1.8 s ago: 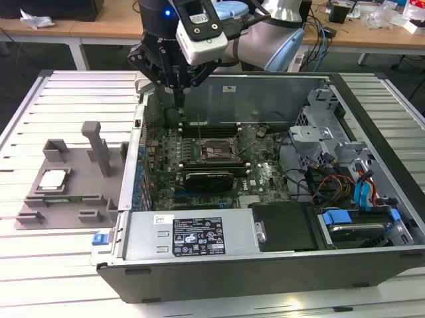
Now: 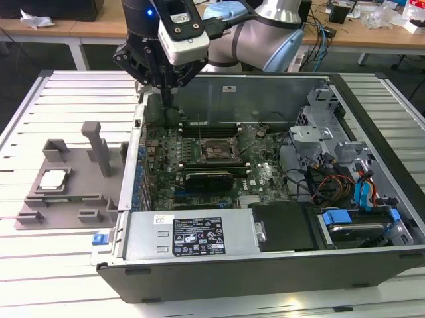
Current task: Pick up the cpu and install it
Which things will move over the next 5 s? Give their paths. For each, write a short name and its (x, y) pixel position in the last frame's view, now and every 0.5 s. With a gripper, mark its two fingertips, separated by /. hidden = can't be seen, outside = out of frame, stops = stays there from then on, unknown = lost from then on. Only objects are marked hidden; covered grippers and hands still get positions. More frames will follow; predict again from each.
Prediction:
gripper: (170, 107)/(170, 107) (165, 107)/(164, 107) (158, 108)/(158, 108) (152, 108)/(151, 108) (142, 108)/(142, 108) (136, 108)/(135, 108) (128, 108)/(128, 108) (121, 108)/(120, 108) (110, 108)/(109, 108) (98, 108)/(97, 108) (87, 108)/(86, 108)

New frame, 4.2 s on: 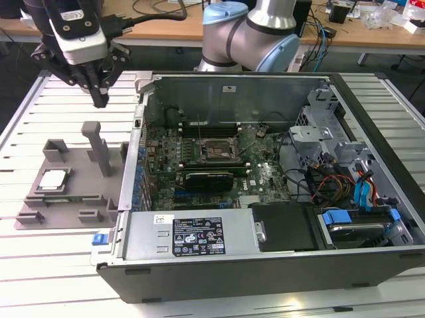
gripper: (106, 108)/(106, 108) (92, 108)/(92, 108) (81, 108)/(80, 108) (71, 108)/(71, 108) (55, 108)/(55, 108) (43, 109)/(43, 109) (40, 113)/(39, 113) (43, 118)/(43, 118) (48, 127)/(48, 127) (50, 135)/(50, 135) (51, 141)/(51, 141)

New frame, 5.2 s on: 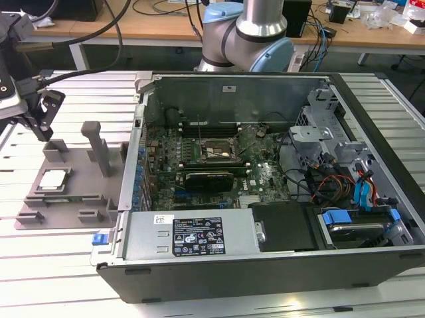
gripper: (52, 141)/(51, 141) (52, 141)/(51, 141) (52, 141)/(51, 141) (52, 144)/(52, 144) (52, 145)/(52, 145) (53, 147)/(53, 147) (55, 149)/(55, 149) (55, 152)/(54, 152) (56, 157)/(56, 157) (57, 160)/(56, 160) (57, 162)/(57, 162)

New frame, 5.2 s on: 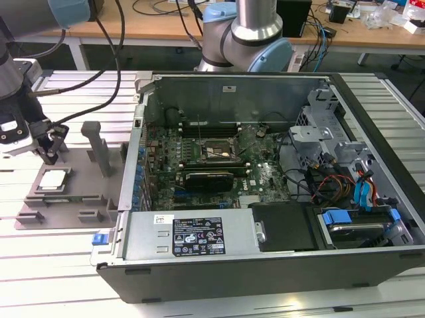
gripper: (57, 163)/(57, 163) (56, 166)/(56, 165) (54, 168)/(54, 168) (53, 172)/(53, 172) (53, 177)/(53, 177) (53, 178)/(53, 178) (53, 178)/(52, 178) (61, 178)/(45, 177) (66, 177)/(38, 177) (68, 181)/(40, 180) (68, 181)/(41, 180)

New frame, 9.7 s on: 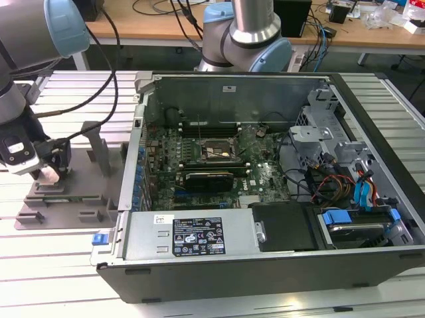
square silver CPU: (49, 174) (45, 169) (42, 165) (39, 161) (36, 158) (31, 151) (26, 143) (20, 135) (15, 129) (10, 121) (6, 115)
gripper: (67, 178)/(46, 179) (64, 172)/(41, 173) (61, 168)/(38, 169) (59, 164)/(35, 165) (57, 162)/(33, 162) (52, 153)/(27, 154) (47, 146)/(22, 147) (44, 141)/(18, 141) (38, 132)/(11, 133) (34, 126)/(7, 127) (31, 120)/(2, 121)

